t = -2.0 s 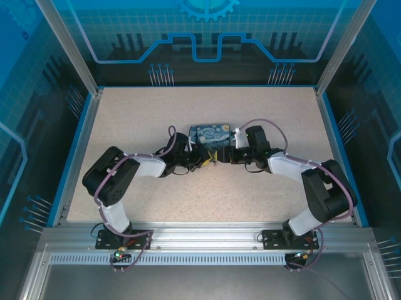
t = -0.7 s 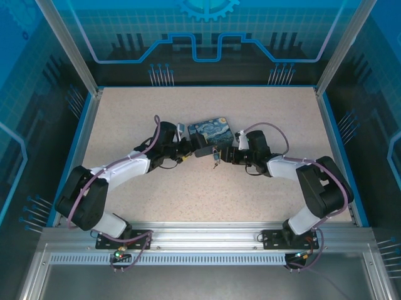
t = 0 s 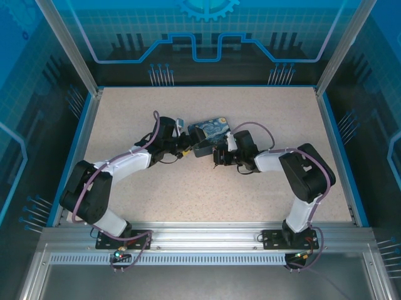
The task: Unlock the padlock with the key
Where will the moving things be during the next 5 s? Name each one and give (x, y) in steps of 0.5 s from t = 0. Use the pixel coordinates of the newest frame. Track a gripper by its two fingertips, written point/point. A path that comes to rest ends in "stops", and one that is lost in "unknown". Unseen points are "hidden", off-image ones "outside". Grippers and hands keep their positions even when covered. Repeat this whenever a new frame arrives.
blue painted tin box: (211, 136) (211, 136) (211, 136) (211, 136) (212, 136) (214, 136) (216, 135) (217, 134) (217, 132) (220, 132) (225, 132)
small blue padlock: (216, 155) (217, 155) (217, 155) (217, 155) (218, 154) (218, 154) (219, 154) (220, 151) (223, 145) (230, 143) (236, 146)
small metal key on ring: (216, 164) (217, 163) (216, 162) (216, 162) (216, 161) (215, 161) (215, 161) (216, 158) (220, 151) (227, 149) (232, 152)
robot's left gripper: (192, 148)/(205, 137) (192, 146)/(204, 134) (192, 146)/(204, 134) (192, 146)/(204, 134) (183, 141)/(199, 132) (179, 145)/(199, 142) (180, 143)/(200, 141) (182, 142)/(202, 141) (185, 142)/(204, 140) (187, 142)/(206, 140) (183, 151)/(201, 149)
robot's right gripper: (214, 157)/(220, 156) (216, 157)/(219, 157) (217, 158)/(219, 157) (218, 158)/(219, 158) (218, 157)/(219, 157) (219, 157)/(219, 157) (219, 158)/(219, 158) (220, 154)/(220, 154) (224, 146)/(224, 147) (229, 145)/(229, 145) (239, 148)/(239, 148)

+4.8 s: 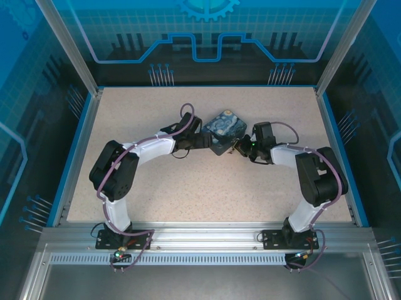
small blue padlock: (235, 145) (237, 148) (238, 149) (240, 149) (242, 147) (239, 149) (226, 159) (213, 169) (179, 176) (182, 174) (183, 174)
small metal key on ring: (231, 151) (233, 153) (235, 154) (237, 154) (239, 152) (236, 155) (224, 166) (212, 176) (179, 184) (182, 181) (182, 181)
robot's left gripper: (189, 143)/(207, 142) (181, 151)/(201, 150) (190, 133)/(210, 131) (198, 138)/(218, 138) (200, 137)/(220, 139) (200, 137)/(220, 139) (199, 136)/(219, 139) (179, 128)/(201, 126) (154, 133)/(176, 128) (154, 136)/(176, 131) (151, 136)/(173, 131)
robot's right gripper: (236, 147)/(236, 147) (237, 150)/(237, 150) (239, 150)/(239, 150) (240, 150)/(240, 150) (244, 146)/(244, 146) (247, 147)/(247, 147) (256, 143)/(256, 144) (213, 173)/(213, 173) (180, 178)/(181, 178) (187, 176)/(198, 180) (208, 162)/(226, 164)

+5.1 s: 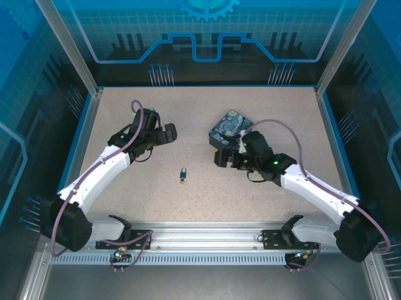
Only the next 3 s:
robot's left gripper: (148, 136)/(171, 131) (132, 143)/(155, 140) (121, 143)/(144, 139) (121, 144)/(143, 140) (131, 141)/(152, 141) stops
robot's right gripper: (217, 157)/(236, 159) (271, 151)/(294, 158) (287, 144)/(310, 153) (279, 142)/(301, 148) (264, 142)/(286, 142) (263, 139)/(285, 138) (263, 139)/(284, 138)

